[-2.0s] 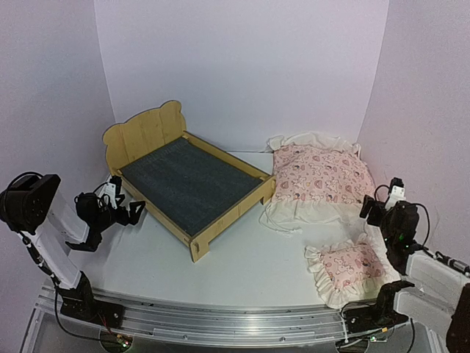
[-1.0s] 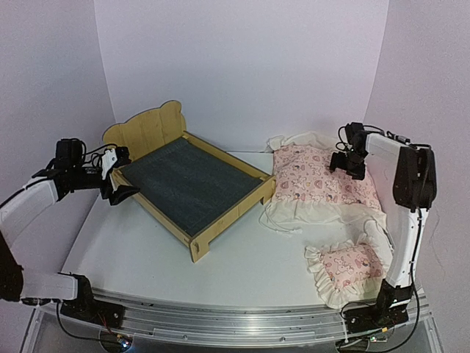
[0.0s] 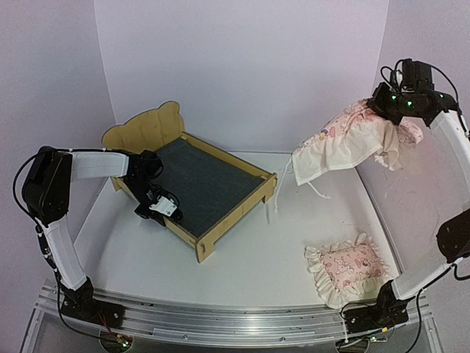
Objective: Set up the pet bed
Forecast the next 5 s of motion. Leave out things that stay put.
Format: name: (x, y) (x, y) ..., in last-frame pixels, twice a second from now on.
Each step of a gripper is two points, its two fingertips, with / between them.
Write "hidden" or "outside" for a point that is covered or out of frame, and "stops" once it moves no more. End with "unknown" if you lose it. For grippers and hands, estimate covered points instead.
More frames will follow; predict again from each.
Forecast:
wooden pet bed frame: (185, 179) (188, 185) (192, 191) (195, 197) stops
large pink ruffled mattress with ties: (354, 140) (309, 161) (264, 181) (219, 202) (220, 207) (217, 202) (213, 194) (210, 188) stops
robot's left gripper: (169, 220)/(166, 224) (212, 242)/(211, 244) (228, 193)/(223, 213) (178, 154)/(181, 181) (159, 209)/(159, 235) (156, 221)/(156, 227) (153, 185)/(153, 185) (138, 175)/(138, 182) (178, 166)/(178, 190) (241, 224)/(236, 246) (250, 221)/(250, 221)
robot's right gripper: (367, 103)/(368, 103) (338, 95)/(339, 95) (294, 104)/(295, 104) (222, 166)/(232, 169) (277, 153)/(296, 159) (268, 170)/(278, 173) (275, 144)/(276, 144) (270, 133)/(278, 137) (294, 160)/(308, 163) (280, 224)/(294, 226) (278, 231)/(278, 231)

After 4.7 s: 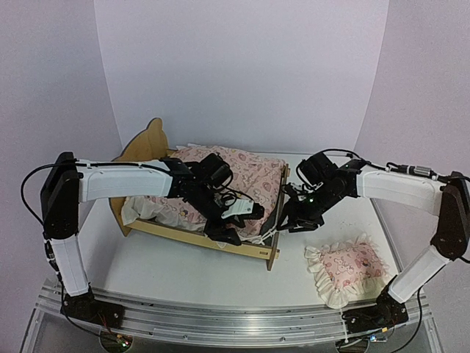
large pink ruffled mattress with ties: (210, 192) (208, 188) (205, 187) stops
robot's left gripper: (243, 228)/(240, 245) (251, 213)/(251, 213) (233, 173)/(233, 173) (225, 189)/(225, 189) (219, 199)/(219, 199) (218, 200)/(218, 200) (218, 199)/(218, 199) (215, 197)/(215, 197) (207, 200)/(207, 200) (205, 200)/(205, 200) (204, 204)/(204, 204)
robot's right gripper: (277, 228)/(289, 231) (277, 231)/(278, 232) (268, 245)/(268, 245) (247, 288)/(258, 284) (280, 215)/(291, 210) (273, 223)/(283, 215) (274, 229)/(279, 223) (273, 226)/(273, 226) (252, 250)/(252, 250) (251, 228)/(251, 228) (248, 245)/(248, 245)

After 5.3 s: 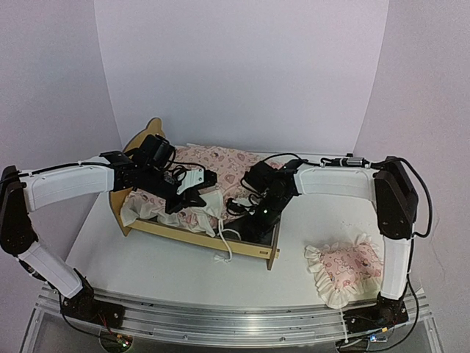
robot's left gripper: (204, 204)/(204, 204) (211, 211)/(211, 211) (226, 219)/(226, 219) (219, 205)/(219, 205) (216, 207)/(216, 207) (212, 207)/(212, 207) (208, 211)/(208, 211) (213, 218)/(213, 218) (215, 219)/(215, 219) (214, 218)/(214, 218) (213, 219)/(212, 229)
robot's right gripper: (244, 244)/(249, 241) (251, 225)/(261, 219) (260, 231)/(271, 227) (240, 237)/(251, 232) (218, 231)/(228, 229) (219, 233)/(227, 232) (240, 252)/(242, 251) (234, 256)/(240, 255) (244, 240)/(249, 240) (241, 264)/(241, 264) (242, 263)/(244, 262)

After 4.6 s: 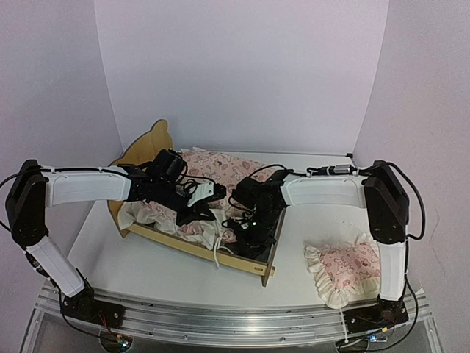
wooden pet bed frame: (195, 203) (195, 203) (195, 203) (195, 202) (195, 196) (195, 191) stops
large pink ruffled mattress with ties: (202, 195) (203, 196) (205, 197) (206, 197) (207, 192) (205, 188) (204, 188) (208, 189) (217, 189) stops
robot's left gripper: (214, 218)/(214, 218) (213, 218)/(212, 229) (215, 230)/(210, 243) (215, 237)/(211, 250) (227, 217)/(223, 234) (198, 191)/(198, 211) (163, 187)/(168, 206) (167, 189)/(171, 208) (167, 193)/(170, 212) (162, 196)/(164, 212) (162, 197)/(162, 197)
robot's right gripper: (241, 264)/(241, 264) (242, 261)/(244, 261) (254, 232)/(261, 230) (275, 236)/(292, 235) (283, 209)/(284, 210) (286, 197)/(302, 198) (239, 220)/(254, 223) (268, 222)/(268, 222) (276, 214)/(288, 217) (274, 214)/(290, 213) (247, 263)/(259, 255)

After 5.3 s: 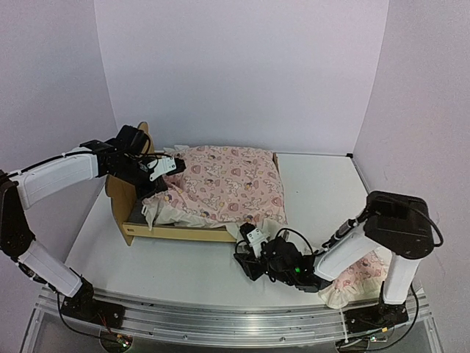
robot's left gripper: (166, 189)/(166, 189) (168, 188)/(168, 188) (169, 186)/(169, 186) (169, 183)/(169, 183) (170, 182)/(173, 201) (222, 249)/(217, 272) (245, 253)/(241, 275) (256, 253)/(253, 267) (260, 264)/(260, 264) (260, 260)/(260, 260) (262, 256)/(262, 256)
robot's right gripper: (234, 255)/(246, 247) (240, 249)/(250, 244) (243, 244)/(244, 244) (245, 260)/(245, 260) (249, 268)/(249, 268) (250, 271)/(250, 270) (250, 273)/(250, 273) (251, 272)/(252, 272) (256, 267)/(257, 267) (276, 260)/(288, 260) (278, 267)/(291, 267)

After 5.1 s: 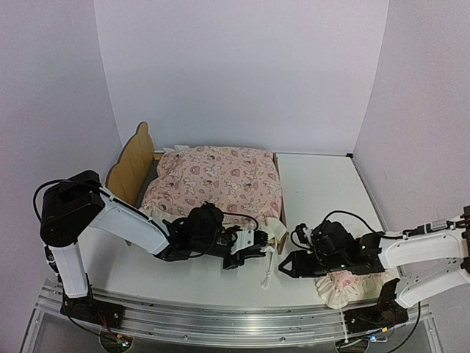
robot's left gripper: (264, 254)/(264, 254) (264, 250)/(264, 250) (259, 249)/(259, 249) (265, 238)/(265, 238) (269, 248)/(269, 250) (262, 249)/(261, 268) (246, 256)/(240, 277) (250, 253)/(247, 273) (250, 258)/(248, 267) (248, 248)/(248, 248) (237, 244)/(237, 244)
robot's right gripper: (279, 268)/(292, 269) (263, 278)/(275, 276) (259, 284)/(259, 284) (251, 274)/(251, 274) (249, 279)/(249, 279) (254, 284)/(254, 284) (254, 272)/(254, 272) (248, 260)/(249, 260) (248, 256)/(248, 256) (254, 255)/(263, 254) (249, 282)/(253, 270)

